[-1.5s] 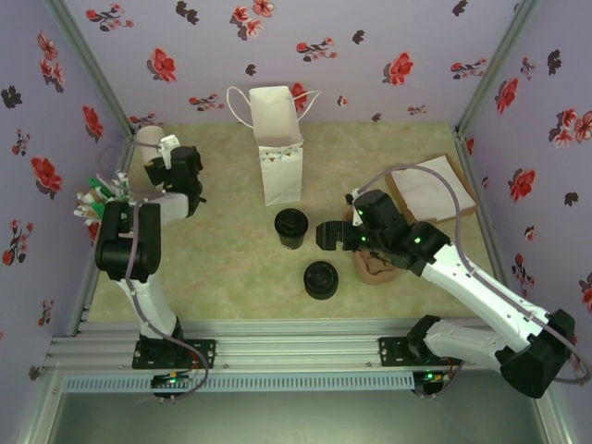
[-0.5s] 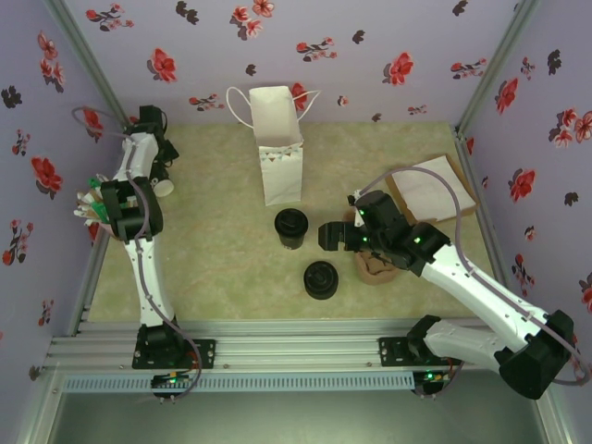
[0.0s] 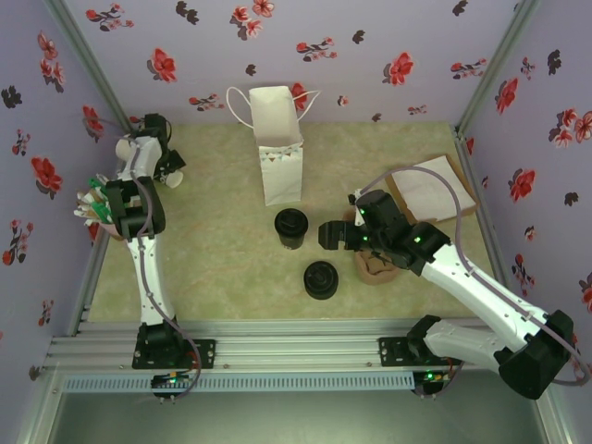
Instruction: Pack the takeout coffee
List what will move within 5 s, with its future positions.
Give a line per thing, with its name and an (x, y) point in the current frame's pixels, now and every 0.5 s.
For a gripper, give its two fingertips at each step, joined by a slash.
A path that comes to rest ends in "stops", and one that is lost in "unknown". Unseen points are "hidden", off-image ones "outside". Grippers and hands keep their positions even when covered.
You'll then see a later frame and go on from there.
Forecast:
stack of paper cups: (147, 163) (167, 167) (186, 172) (206, 178) (219, 184) (226, 187) (223, 190) (218, 202) stops
robot's left gripper: (152, 182)/(174, 169) (166, 187)/(185, 177) (188, 195)/(210, 188) (208, 196)/(234, 200) (213, 200)/(239, 208) (213, 200)/(244, 210) (200, 200)/(236, 206) (192, 223)/(226, 221) (186, 238)/(216, 228) (181, 239)/(208, 225) (169, 236)/(195, 219)
robot's right gripper: (324, 233)/(356, 232) (324, 233)/(355, 233) (288, 200)/(318, 202) (242, 154)/(272, 165) (236, 142)/(261, 157) (241, 165)/(246, 168) (245, 171)/(247, 172) (234, 186)/(237, 187) (236, 187)/(239, 188) (236, 190)/(241, 190) (225, 188)/(240, 190)

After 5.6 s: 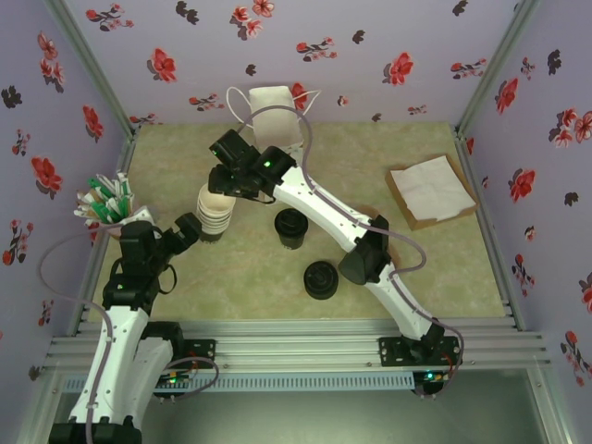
stack of paper cups: (215, 211) (234, 239) (249, 265) (243, 277) (239, 282) (238, 283) (236, 284) (239, 277) (242, 270) (245, 263) (241, 260)
black lidded coffee cup: (291, 228) (300, 228) (306, 228) hidden (306, 228) stops
robot's left gripper: (167, 236)/(192, 218) (165, 236)/(190, 218) (182, 239)/(206, 223) (186, 251)/(212, 235) (193, 260)/(218, 243) (191, 255)/(216, 239) (194, 257)/(219, 241) (195, 262)/(220, 246) (207, 262)/(228, 246) (216, 259)/(233, 240) (218, 254)/(234, 234)
robot's right gripper: (216, 186)/(234, 189) (210, 185)/(229, 188) (231, 196)/(250, 197) (269, 266)/(293, 264) (247, 286)/(270, 288) (242, 285)/(263, 290) (247, 287)/(271, 293) (230, 284)/(251, 291) (228, 264)/(244, 265) (229, 260)/(246, 258) (216, 255)/(234, 251)

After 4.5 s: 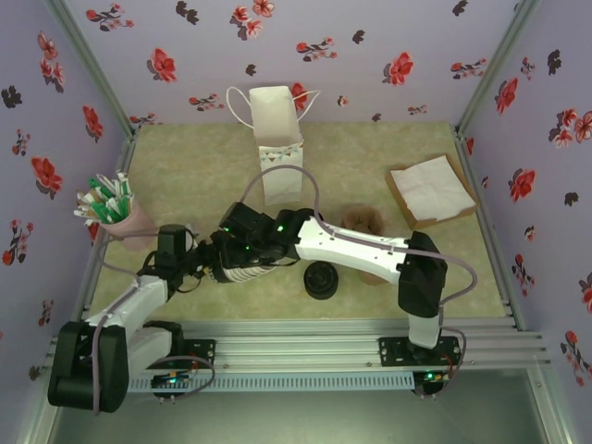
stack of paper cups: (245, 263) (241, 260) (236, 257) (227, 256) (213, 257) (210, 257) (208, 256) (207, 256) (206, 253) (202, 245) (190, 234)
robot's left gripper: (215, 259)/(233, 240) (219, 254)/(234, 234) (209, 229)/(223, 209) (200, 199)/(216, 179) (184, 189)/(199, 168) (180, 182)/(197, 162) (176, 166)/(196, 148) (165, 156)/(190, 143) stops
robot's right gripper: (229, 260)/(246, 258) (217, 255)/(234, 251) (209, 253)/(226, 249) (200, 258)/(218, 253) (187, 252)/(205, 247) (187, 252)/(206, 246) (213, 252)/(236, 244) (223, 305)/(243, 290) (223, 300)/(243, 287) (221, 287)/(241, 276) (209, 269)/(229, 261)

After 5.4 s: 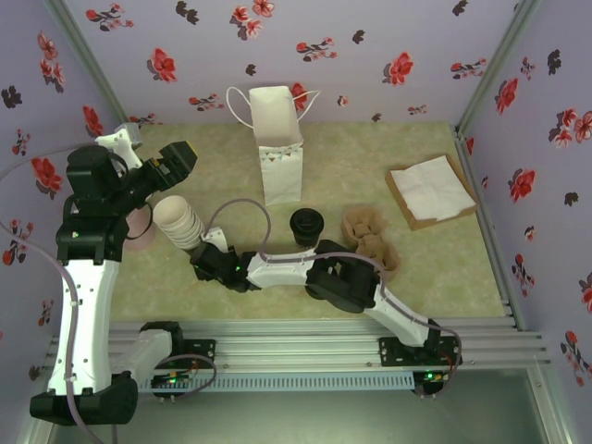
white paper bag: (278, 146) (278, 146) (278, 146) (278, 146) (278, 146) (279, 147) (284, 154) (293, 164) (314, 163) (321, 163) (322, 163)
robot's left gripper: (167, 160)/(192, 147) (167, 160)/(192, 147) (174, 161)/(199, 149) (206, 157)/(235, 152) (268, 136)/(297, 143) (288, 136)/(312, 144) (310, 152)/(318, 155) (328, 159)/(336, 162) (342, 168)/(349, 172) (335, 163)/(355, 172) (321, 142)/(352, 155)
robot's right gripper: (203, 261)/(223, 254) (203, 260)/(224, 254) (223, 260)/(246, 254) (249, 243)/(281, 235) (345, 220)/(380, 225) (376, 231)/(412, 243) (377, 235)/(412, 249) (373, 239)/(408, 251) (366, 242)/(396, 249) (363, 239)/(388, 241) (361, 236)/(382, 237)

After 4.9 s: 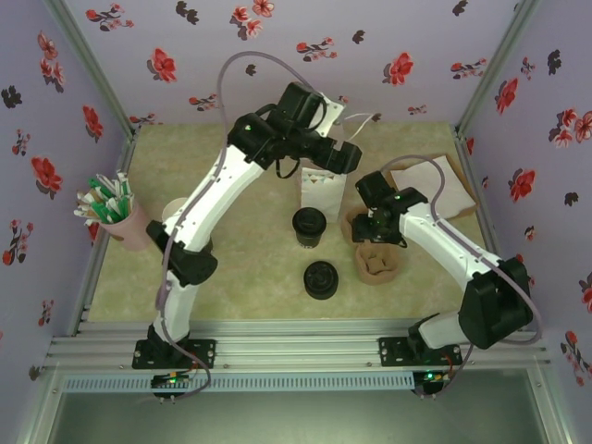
brown pulp cup carrier: (370, 244) (370, 244) (370, 244) (371, 239) (374, 218) (376, 196) (358, 156) (331, 124) (326, 127) (327, 134) (327, 139)
robot's left gripper: (324, 145)/(355, 158) (295, 133)/(327, 143) (270, 139)/(303, 145) (268, 141)/(300, 145) (260, 141)/(292, 142) (239, 150)/(265, 146) (255, 166)/(273, 160) (269, 175)/(284, 171) (281, 190)/(295, 186) (295, 198)/(308, 195) (291, 200)/(304, 197)
robot's right gripper: (361, 236)/(383, 236) (362, 238)/(380, 239) (362, 240)/(379, 240) (364, 240)/(377, 240) (367, 234)/(380, 234) (374, 205)/(387, 206) (356, 154)/(368, 156) (323, 113)/(334, 115) (321, 123)/(331, 126) (327, 128)/(338, 130) (328, 138)/(339, 140)

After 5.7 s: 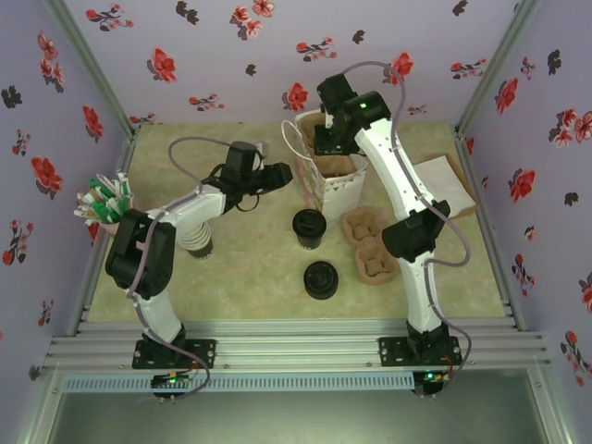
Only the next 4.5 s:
brown pulp cup carrier: (327, 146) (328, 154) (330, 163) (331, 171) (331, 175) stops
robot's left gripper: (278, 179)/(291, 174) (280, 179)/(293, 174) (281, 179)/(293, 173) (283, 179)/(295, 173) (282, 179)/(295, 173) (276, 170)/(291, 164) (266, 172)/(284, 168) (261, 198)/(282, 196) (257, 208)/(280, 205) (257, 208)/(281, 206)
robot's right gripper: (322, 151)/(333, 151) (321, 158)/(333, 158) (323, 163)/(334, 163) (320, 174)/(333, 173) (316, 176)/(336, 173) (320, 143)/(352, 142) (338, 162)/(373, 162) (351, 229)/(381, 229) (360, 242)/(395, 241) (355, 249)/(389, 246)

